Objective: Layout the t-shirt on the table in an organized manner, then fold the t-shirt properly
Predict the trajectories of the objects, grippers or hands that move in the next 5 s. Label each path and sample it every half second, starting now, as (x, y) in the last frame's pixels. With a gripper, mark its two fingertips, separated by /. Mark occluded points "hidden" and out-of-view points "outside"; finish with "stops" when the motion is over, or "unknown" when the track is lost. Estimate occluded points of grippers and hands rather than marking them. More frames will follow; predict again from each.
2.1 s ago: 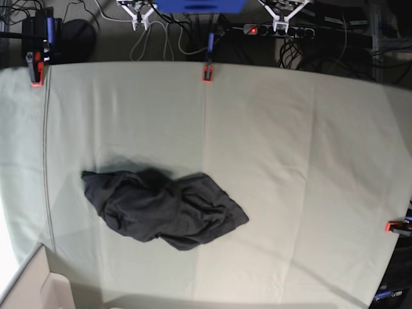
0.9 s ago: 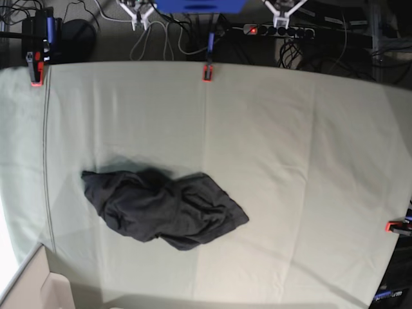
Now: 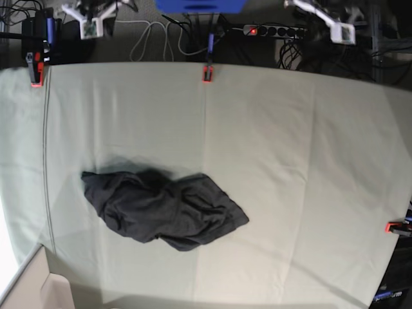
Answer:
black t-shirt: (165, 209) (165, 209) (165, 209) (165, 209) (165, 209) (165, 209) (165, 209) (165, 209) (172, 204) (215, 179) (274, 151)
robot's left gripper: (314, 44)/(314, 44) (319, 144)/(310, 145) (261, 198)/(240, 199) (242, 196)/(222, 195) (224, 199)/(224, 199) (262, 193)/(261, 193) (237, 193)/(216, 194) (231, 199)/(211, 200) (231, 200)/(230, 200) (336, 169)/(335, 169) (366, 124)/(365, 125)
robot's right gripper: (109, 35)/(108, 35) (107, 85)/(106, 85) (109, 78)/(108, 78) (112, 76)/(111, 76) (113, 74)/(112, 74) (113, 75)/(112, 75) (120, 78)/(119, 78) (120, 80)/(119, 80) (120, 80)/(119, 80) (120, 80)/(119, 80) (182, 95)/(181, 96)

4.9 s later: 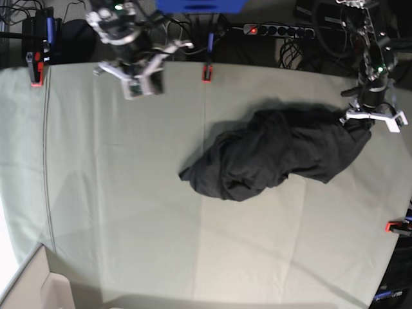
black t-shirt: (274, 152) (276, 149) (277, 147) (280, 145) (283, 142) (285, 140) (280, 136) (274, 130) (267, 124) stops
robot's left gripper: (366, 127)/(365, 127) (362, 107)/(362, 107) (362, 105)/(362, 105) (362, 102)/(362, 102) (376, 101)/(376, 102) (379, 107)/(378, 108) (375, 104)/(375, 105) (375, 102)/(374, 102) (381, 115)/(380, 116) (385, 121)/(385, 121) (386, 127)/(385, 127)
robot's right gripper: (163, 90)/(162, 90) (229, 130)/(213, 137) (232, 160)/(210, 169) (222, 166)/(205, 173) (137, 170)/(135, 170) (235, 140)/(225, 143) (269, 127)/(252, 136) (263, 151)/(262, 152) (154, 183)/(152, 183) (116, 179)/(114, 179) (202, 122)/(188, 126)

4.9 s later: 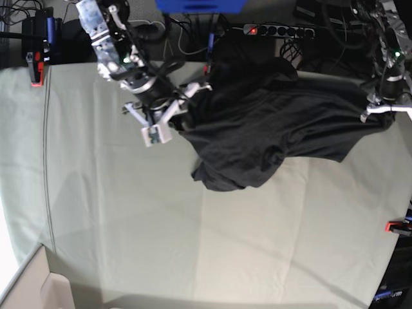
black t-shirt: (265, 122) (265, 122) (260, 129) (255, 135) (250, 142) (232, 183) (232, 169) (240, 161) (245, 154) stops
robot's left gripper: (385, 125)/(385, 125) (386, 128)/(386, 128) (386, 129)/(386, 130) (387, 129)/(386, 130) (400, 160)/(399, 160) (398, 233)/(398, 234) (376, 195)/(375, 195) (371, 172)/(370, 172) (380, 147)/(379, 147) (377, 139)/(377, 139) (377, 141)/(377, 141)
robot's right gripper: (192, 126)/(183, 128) (222, 103)/(202, 110) (237, 112)/(217, 120) (229, 122)/(223, 124) (187, 169)/(184, 170) (159, 207)/(156, 208) (173, 153)/(171, 153) (194, 120)/(185, 122) (186, 113)/(171, 117) (146, 137)/(126, 140) (155, 135)/(135, 136)

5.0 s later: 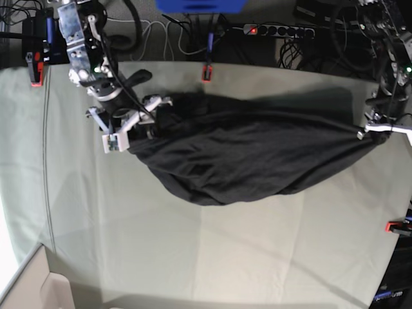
black t-shirt: (247, 152) (248, 152) (244, 156) (232, 167) (220, 179) (204, 209) (200, 239) (193, 250) (169, 227) (151, 209) (146, 203)
robot's left gripper: (377, 141)/(377, 141) (377, 142)/(377, 142) (377, 142)/(377, 142) (384, 155)/(383, 155) (392, 215)/(391, 216) outside outside outside (189, 248)/(188, 248) (127, 157)/(126, 156) (108, 131)/(94, 114)
robot's right gripper: (155, 135)/(135, 136) (157, 146)/(137, 147) (147, 153)/(146, 153) (111, 164)/(110, 164) (115, 203)/(114, 203) (101, 308)/(100, 308) outside outside (11, 273)/(10, 273) (8, 199)/(8, 199) (25, 166)/(11, 161)

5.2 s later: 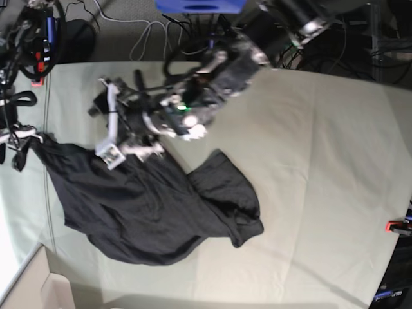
black t-shirt: (145, 201) (143, 198) (143, 197) (143, 197) (143, 197) (143, 196) (164, 192) (197, 190) (190, 224) (168, 271) (160, 279)
robot's left gripper: (117, 138)/(98, 113) (257, 173)/(226, 167) (260, 154)/(233, 155) (242, 172)/(217, 175) (237, 168)/(236, 168) (255, 177)/(254, 177) (348, 210)/(347, 211) (409, 224)/(408, 224) (372, 288)/(372, 288) outside outside
robot's right gripper: (22, 167)/(5, 161) (105, 157)/(86, 158) (130, 141)/(113, 143) (128, 140)/(111, 141) (139, 138)/(122, 142) (130, 139)/(128, 140) (69, 177)/(68, 177) (32, 193)/(31, 193) (21, 266)/(19, 267) outside outside

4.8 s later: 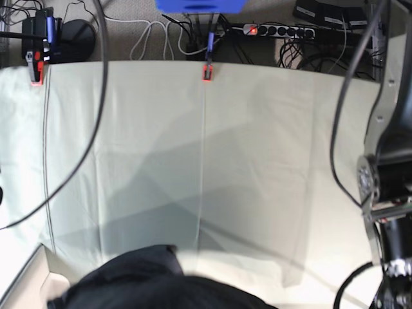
black t-shirt: (154, 291) (171, 256) (187, 221) (181, 204) (178, 195) (176, 192) (174, 191) (174, 189) (173, 188) (173, 187) (173, 184)
robot's left gripper: outside (356, 270)/(356, 270) (339, 172)/(338, 172) (326, 151)/(311, 153) (349, 155)/(331, 162) (317, 158)/(298, 164) (310, 184)/(290, 189) (297, 185)/(290, 187) (307, 193)/(306, 193) (322, 167)/(318, 168) (320, 153)/(316, 154)
robot's right gripper: outside (49, 272)/(48, 272) (65, 162)/(64, 163) (51, 116)/(50, 116) (32, 97)/(31, 97) (28, 93)/(27, 92) (29, 93)/(28, 93) (29, 93)/(28, 93) (29, 96)/(27, 96) (29, 96)/(28, 96) (30, 91)/(28, 91)

